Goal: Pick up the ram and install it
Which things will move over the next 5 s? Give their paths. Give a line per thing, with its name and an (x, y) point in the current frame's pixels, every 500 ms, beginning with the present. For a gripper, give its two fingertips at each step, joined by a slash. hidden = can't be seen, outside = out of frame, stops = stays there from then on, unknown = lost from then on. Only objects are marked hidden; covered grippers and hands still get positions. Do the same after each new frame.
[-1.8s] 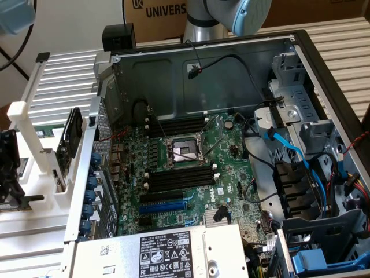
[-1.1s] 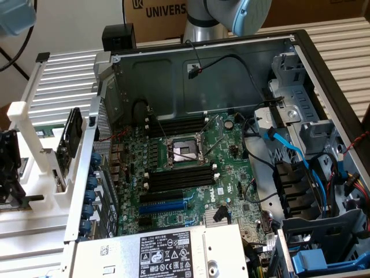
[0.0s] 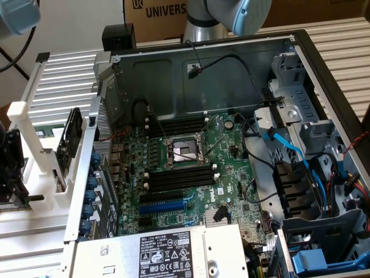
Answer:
green RAM stick: (8, 206) (8, 206) (8, 204) (8, 204) (8, 189) (7, 178) (6, 169) (5, 164) (4, 156) (4, 146) (4, 135)
black robot gripper: (24, 206)/(24, 202) (24, 206)/(24, 202) (24, 205)/(24, 202) (24, 205)/(24, 202) (13, 189)/(14, 186) (5, 177)/(6, 174) (1, 169)/(1, 166) outside outside outside outside

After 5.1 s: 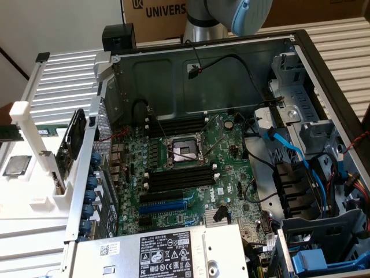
green RAM stick: (4, 133) (4, 121) (5, 109) (6, 102) (8, 96) (11, 91) (17, 87) (22, 82) (28, 79) (35, 77) (45, 75)
black robot gripper: outside outside outside outside (5, 92)/(6, 89) (12, 87)/(13, 85) (23, 83)/(24, 80) (30, 77)/(30, 75) (36, 74)/(37, 72) (44, 72)/(45, 69) (54, 70)/(54, 67)

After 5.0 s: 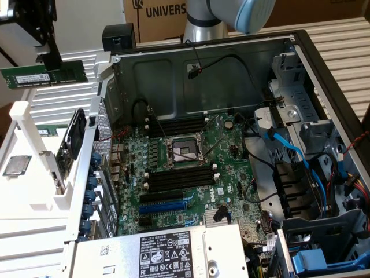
green RAM stick: (45, 75) (58, 73) (71, 71) (83, 69) (94, 68) (103, 67) (112, 66) (121, 65) (129, 64) (137, 63) (145, 62)
black robot gripper: (54, 70)/(54, 67) (68, 68)/(69, 65) (82, 67)/(82, 64) (94, 65)/(94, 62) (104, 64)/(105, 61) (115, 63)/(115, 60) (124, 62)/(124, 59) (132, 61)/(132, 58) (141, 59)/(141, 57) (149, 58)/(149, 56) (158, 57)/(158, 54)

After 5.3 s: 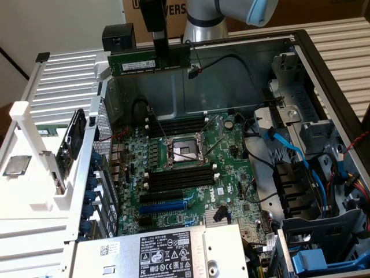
green RAM stick: (150, 61) (156, 61) (163, 60) (169, 59) (175, 59) (176, 62) (176, 65) (176, 69) (176, 73) (177, 77) (178, 81)
black robot gripper: (162, 57)/(162, 54) (169, 56)/(169, 53) (176, 55)/(176, 52) (182, 54)/(182, 51) (188, 53)/(188, 51) (189, 57)/(189, 54) (189, 61)/(189, 58) (189, 65)/(189, 62) (190, 69)/(190, 66) (190, 73)/(190, 70) (191, 77)/(191, 74)

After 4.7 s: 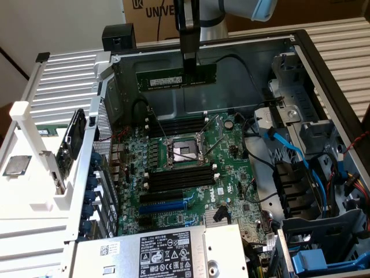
green RAM stick: (177, 78) (178, 83) (178, 89) (179, 95) (179, 101) (179, 107) (179, 113) (179, 119) (179, 127) (180, 136) (180, 144)
black robot gripper: (190, 74)/(190, 71) (191, 79)/(191, 76) (192, 85)/(192, 82) (192, 91)/(192, 88) (192, 97)/(192, 94) (191, 103)/(191, 101) (191, 110)/(191, 107) (191, 116)/(191, 113) (191, 124)/(191, 121) (192, 133)/(192, 130) (192, 141)/(192, 138)

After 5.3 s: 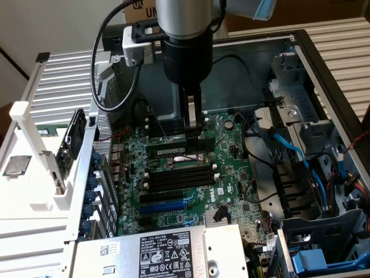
green RAM stick: (180, 149) (180, 151) (180, 152) (180, 154) (179, 156) (180, 157) (180, 158) (181, 160) stops
black robot gripper: (193, 146)/(193, 143) (192, 148)/(192, 145) (192, 150)/(192, 147) (191, 151)/(191, 149) (191, 153)/(191, 150) (191, 155)/(191, 152) (192, 156)/(192, 153) (192, 157)/(192, 154) stops

